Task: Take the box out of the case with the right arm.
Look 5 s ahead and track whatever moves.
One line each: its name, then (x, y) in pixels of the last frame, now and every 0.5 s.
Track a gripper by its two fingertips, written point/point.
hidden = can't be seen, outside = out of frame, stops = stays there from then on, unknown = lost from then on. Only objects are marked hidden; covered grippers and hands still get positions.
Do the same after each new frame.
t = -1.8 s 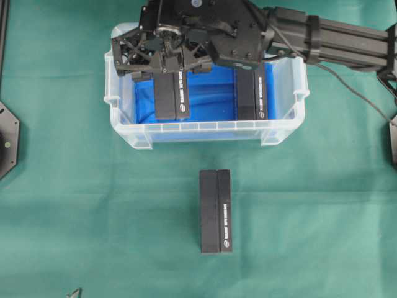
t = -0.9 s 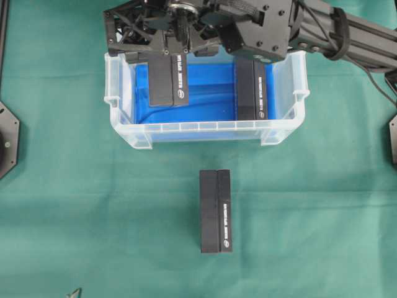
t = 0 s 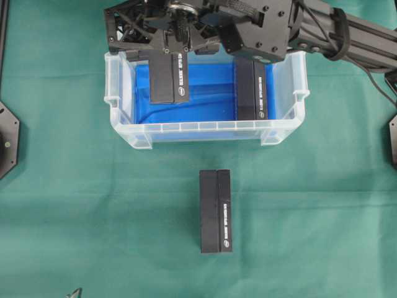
black camera box: (169, 55) (169, 54) (169, 54) (168, 105) (166, 156) (167, 189) (161, 202) (157, 212) (156, 217) stops
robot's right gripper: (145, 41)/(186, 43) (145, 41)/(186, 43) (145, 41)/(186, 43) (144, 65)/(186, 67) (141, 140)/(185, 141) (142, 182)/(186, 181) (134, 185)/(178, 184) (134, 208)/(173, 206) (136, 206)/(170, 206) (137, 211)/(170, 211) (136, 211)/(170, 211)

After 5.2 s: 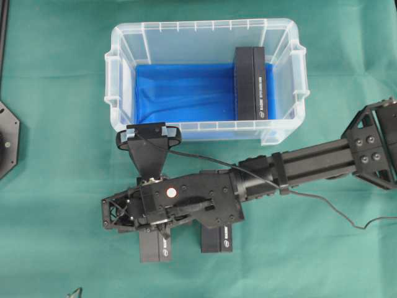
robot's right gripper: (135, 212)/(168, 213) (135, 212)/(168, 212) (130, 211)/(173, 211) (127, 197)/(174, 198) (136, 183)/(184, 181) (175, 178)/(224, 175) (270, 174)/(320, 173) (328, 169)/(378, 168) (322, 117)/(371, 115) (326, 65)/(373, 62) (324, 67)/(370, 64)

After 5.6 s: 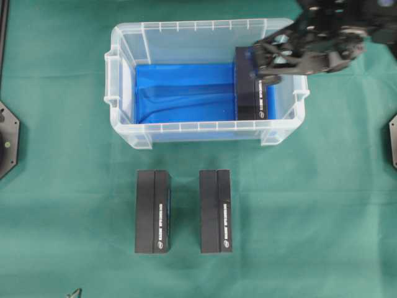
robot's right gripper: (263, 72)/(308, 68) (236, 73)/(281, 69) (235, 73)/(279, 69) (232, 72)/(277, 68) (232, 73)/(277, 69) (232, 72)/(275, 69) (231, 76)/(273, 74) (226, 85)/(265, 82) (232, 85)/(264, 84) stops

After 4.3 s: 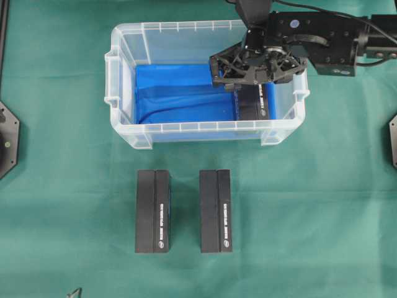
black camera box: (251, 84) (250, 84) (256, 72) (262, 60) (266, 52) (267, 52) (267, 52) (267, 52) (267, 53) (276, 118) (285, 194)
robot's right gripper: (231, 84)/(260, 84) (232, 85)/(261, 84) (235, 69)/(268, 68) (243, 41)/(279, 40) (249, 30)/(288, 29) (249, 31)/(288, 29) (249, 32)/(288, 30) (249, 31)/(288, 30) (249, 32)/(288, 30) (255, 87)/(296, 84) (270, 179)/(313, 178)

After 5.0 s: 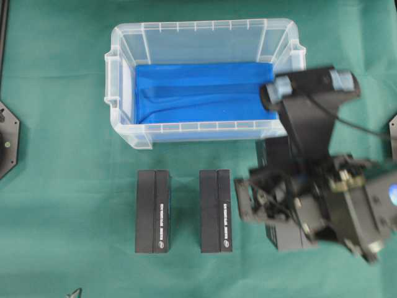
black camera box: (285, 194) (284, 203) (275, 218) (273, 217) (270, 216) stops
robot's right gripper: (270, 178)/(312, 177) (270, 190)/(311, 189) (262, 209)/(295, 210) (259, 209)/(291, 210) (257, 209)/(291, 210) (253, 209)/(296, 210) (259, 187)/(308, 186) (263, 173)/(313, 172) (320, 170)/(370, 174) (344, 162)/(395, 165) (337, 108)/(386, 108)

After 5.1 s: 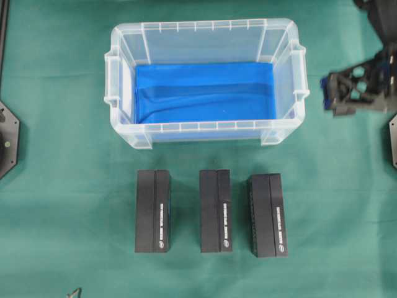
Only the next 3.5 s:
robot's right gripper: (338, 97)/(387, 97) (343, 71)/(391, 70) stops

